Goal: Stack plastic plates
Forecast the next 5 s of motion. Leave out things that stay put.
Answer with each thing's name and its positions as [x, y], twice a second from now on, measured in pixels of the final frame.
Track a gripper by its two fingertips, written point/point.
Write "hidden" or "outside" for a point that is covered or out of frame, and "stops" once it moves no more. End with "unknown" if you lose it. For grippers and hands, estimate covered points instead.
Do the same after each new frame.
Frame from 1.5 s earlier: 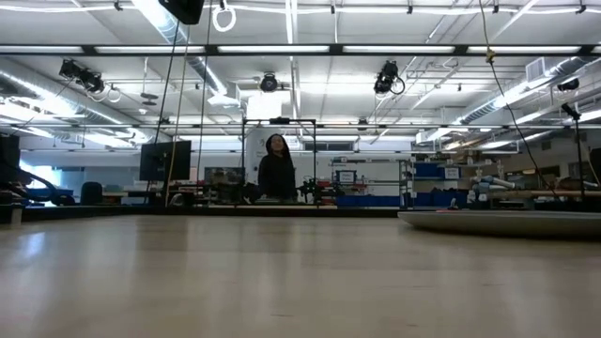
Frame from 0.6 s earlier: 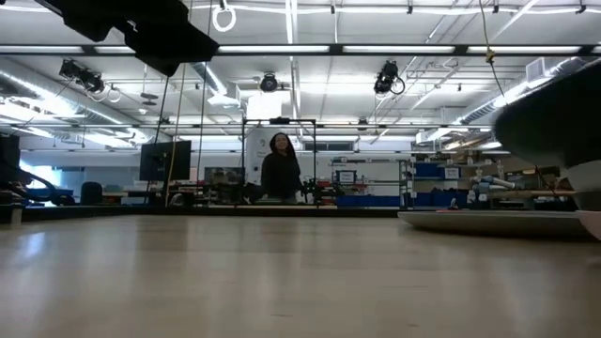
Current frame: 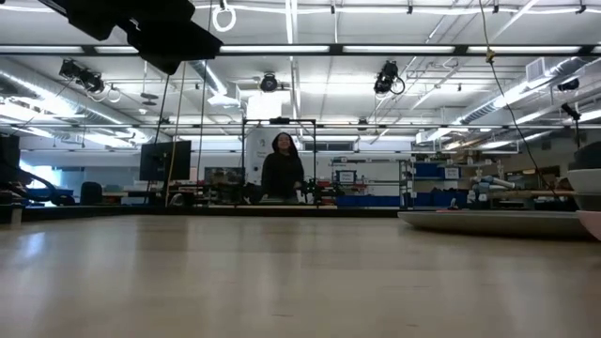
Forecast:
pink plastic plate: [599, 232] [599, 233] [599, 234] [580, 242] [554, 252] [393, 243] [290, 238] [286, 242] [286, 242] [286, 242] [273, 237]
dark gray plastic plate: [599, 214] [599, 215] [599, 216] [580, 221] [554, 228] [393, 223] [290, 220] [286, 221] [286, 222] [286, 222] [273, 218]
pale green plastic plate: [599, 194] [599, 197] [599, 200] [580, 206] [554, 212] [393, 208] [290, 206] [286, 207] [286, 207] [286, 207] [273, 205]
dark green plate with pink inside: [599, 169] [599, 170] [599, 171] [580, 176] [554, 183] [394, 186] [291, 187] [287, 185] [287, 185] [287, 185] [275, 187]
robot's left gripper: [218, 47]/[189, 13] [219, 48]/[190, 16] [219, 48]/[190, 17] [215, 58]/[185, 29] [211, 68]/[182, 41] [188, 24]/outside outside outside outside [167, 138]/[151, 135] [162, 192]/[150, 188]
robot's right gripper: outside outside outside outside outside [539, 290]/[444, 234] [354, 233]/[308, 190] [457, 208]/[393, 164] [473, 216]/[369, 135] [454, 289]/[375, 200] [394, 272]/[348, 206]

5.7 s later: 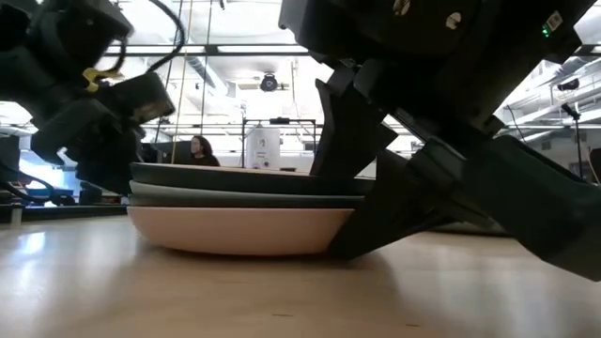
pink plastic plate: [258, 230] [284, 208] [340, 149] [431, 126] [512, 177] [520, 187] [519, 188] [526, 212] stops
dark gray plastic plate: [258, 214] [283, 193] [338, 137] [430, 117] [511, 167] [519, 180] [519, 182] [526, 204] stops
pale green plastic plate: [259, 202] [282, 179] [337, 123] [429, 106] [508, 157] [517, 173] [518, 176] [526, 199] stops
dark green plate with pink inside: [260, 188] [281, 162] [334, 107] [428, 92] [506, 140] [515, 161] [517, 169] [526, 191] stops
robot's left gripper: [179, 207]/[170, 206] [192, 224]/[179, 227] [167, 177]/[150, 174] [166, 151]/[147, 144] [166, 149]/[145, 141] [167, 135]/[141, 124] [164, 134]/[138, 124] [152, 50]/[104, 16] outside outside outside
robot's right gripper: [341, 255]/[316, 206] [343, 234]/[332, 215] [379, 125]/[372, 117] [471, 130]/[467, 124] [542, 160]/[537, 152] [527, 197]/[521, 189] [529, 190]/[519, 174] [502, 125]/[500, 117] [456, 107]/[469, 104] [416, 177]/[430, 173] [441, 217]/[451, 208]

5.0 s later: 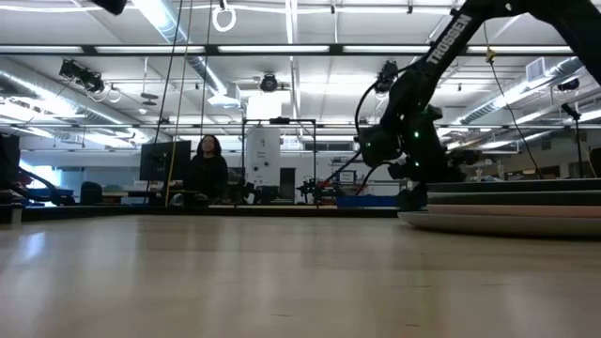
translucent green plastic plate: hidden hidden hidden [386, 143] [371, 109] [330, 19] [385, 34] [489, 79] [534, 143] [537, 168] [530, 172]
robot's left gripper: outside [118, 70]/[63, 43] [135, 149]/[106, 147] [142, 146]/[117, 146] [149, 142]/[127, 144] [158, 141]/[140, 142] [140, 151]/[115, 147] [145, 147]/[120, 141] [146, 145]/[122, 138] [147, 145]/[121, 139] [150, 111]/[123, 105]
robot's right gripper: [441, 217]/[451, 208] [443, 221]/[452, 215] [447, 219]/[447, 219] [402, 169]/[403, 169] [343, 88]/[344, 88] outside [387, 11]/[387, 11] [490, 50]/[489, 50] [541, 135]/[541, 135] [534, 170]/[533, 170] [515, 175]/[515, 174]

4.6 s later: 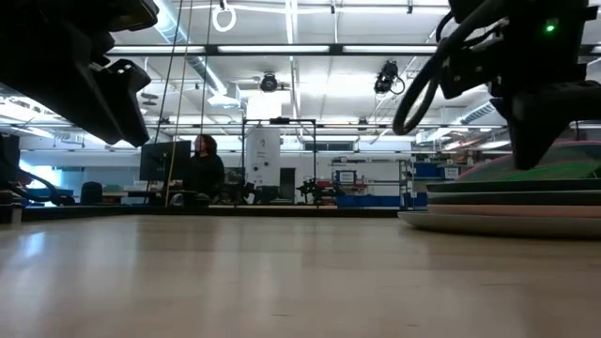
pink plastic plate: [526, 212] [526, 212] [526, 212] [526, 212] [519, 212] [507, 212] [498, 212] stops
dark gray plastic plate: [526, 204] [526, 204] [526, 204] [526, 204] [519, 204] [508, 204] [499, 204] stops
pale green plastic plate: [526, 199] [526, 199] [525, 198] [524, 197] [518, 197] [508, 197] stops
dark green plate with pink inside: [526, 191] [526, 191] [525, 189] [524, 188] [517, 187] [507, 187] stops
translucent green plastic plate: [535, 171] [529, 173] [524, 176] [519, 180] [515, 181] [513, 181] [512, 181] hidden hidden hidden hidden
robot's left gripper: [147, 145]/[121, 139] [151, 82]/[124, 72] [136, 42]/[98, 18] [166, 54]/[121, 17] [155, 52]/[103, 15] [154, 53]/[103, 14] [148, 71]/[97, 36] [109, 59]/[29, 4] [186, 26]/outside [255, 85]/[254, 70] [233, 46]/[229, 27]
robot's right gripper: [529, 171]/[528, 170] [515, 175]/[514, 174] [503, 175]/[503, 175] [492, 185]/[492, 184] [487, 190]/[487, 189] [471, 199]/[471, 198] [491, 192]/[490, 192] [493, 196]/[493, 188] [389, 129]/[390, 127] [325, 82]/[328, 82] [349, 59]/[349, 60]

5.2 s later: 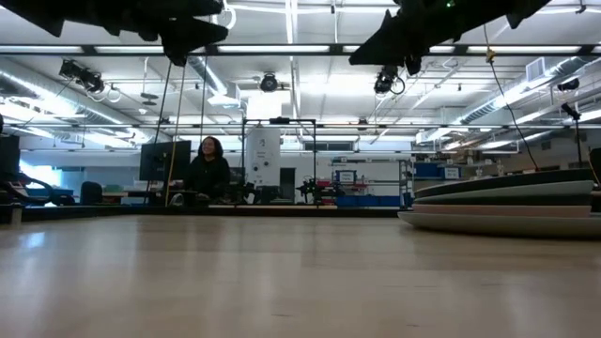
robot's left gripper: [228, 33]/[220, 11] [229, 35]/[223, 17] [222, 43]/[219, 28] [219, 31]/[216, 13] [215, 16]/outside [200, 25]/[193, 5] [179, 32]/[174, 12] [165, 22]/[159, 3] [161, 11]/outside [163, 21]/[150, 1] [164, 35]/[149, 16]
robot's right gripper: [350, 60]/[350, 61] [337, 91]/[337, 91] [342, 88]/[342, 88] [353, 99]/[353, 99] [369, 89]/[369, 89] [387, 89]/[387, 89] [406, 80]/[406, 80] [414, 91]/[414, 91] [419, 93]/[419, 93] [420, 83]/[420, 83] [423, 70]/[423, 70]

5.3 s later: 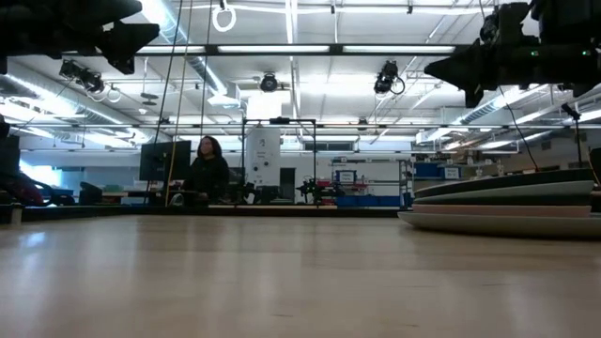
robot's left gripper: [160, 28]/[141, 8] [155, 11]/outside [155, 7]/outside [154, 1]/outside [156, 10]/outside [163, 38]/[147, 18] [164, 46]/[150, 27] [169, 78]/[162, 66] [158, 51]/[145, 35] [145, 44]/[131, 33] [140, 71]/[136, 67]
robot's right gripper: [425, 69]/[425, 69] [439, 32]/[439, 32] [445, 46]/[445, 46] [470, 32]/[470, 33] [461, 48]/[461, 48] [467, 62]/[467, 62] [472, 58]/[470, 61] stops

